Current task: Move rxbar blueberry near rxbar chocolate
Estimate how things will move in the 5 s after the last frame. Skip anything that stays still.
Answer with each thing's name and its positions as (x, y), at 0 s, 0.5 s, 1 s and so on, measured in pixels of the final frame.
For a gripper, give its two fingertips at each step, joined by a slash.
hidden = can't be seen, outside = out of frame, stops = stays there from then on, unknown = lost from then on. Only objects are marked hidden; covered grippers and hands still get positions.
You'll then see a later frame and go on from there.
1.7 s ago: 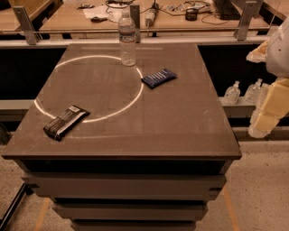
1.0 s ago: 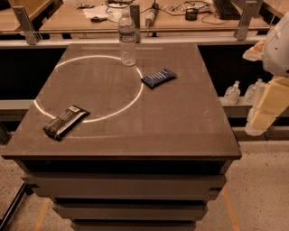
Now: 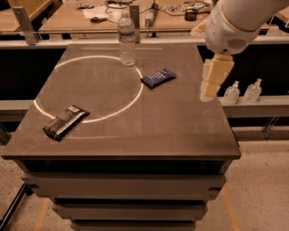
robot gripper: (206, 99)/(191, 33) (187, 89)/(172, 30) (176, 87)/(161, 31) (168, 88)/(154, 35) (161, 89)/(147, 40) (163, 93)/(146, 46) (165, 96)/(145, 52) (169, 97)/(144, 56) (171, 96)/(144, 56) (175, 94)/(141, 58) (177, 92)/(139, 61)

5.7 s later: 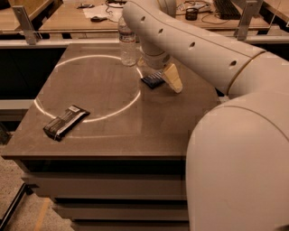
blue rxbar blueberry: (159, 78) (159, 78) (163, 81) (164, 83) (157, 83) (150, 83) (135, 88) (118, 97) (100, 105) (95, 109) (93, 110)
robot gripper: (179, 91)/(138, 64) (179, 91)/(142, 70) (175, 88)/(150, 74) (170, 85)/(156, 77) (163, 85)/(150, 76) (157, 86)/(144, 76) (144, 93)/(130, 81) (128, 102)/(111, 90) (112, 111)/(93, 98) (107, 112)/(78, 95) (116, 111)/(71, 83)

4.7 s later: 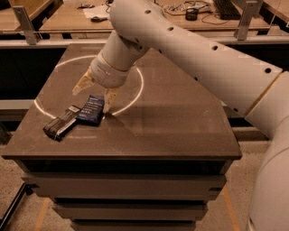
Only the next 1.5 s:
robot gripper: (106, 112)/(74, 93) (122, 111)/(70, 78) (132, 104)/(77, 66) (140, 96)/(90, 57)

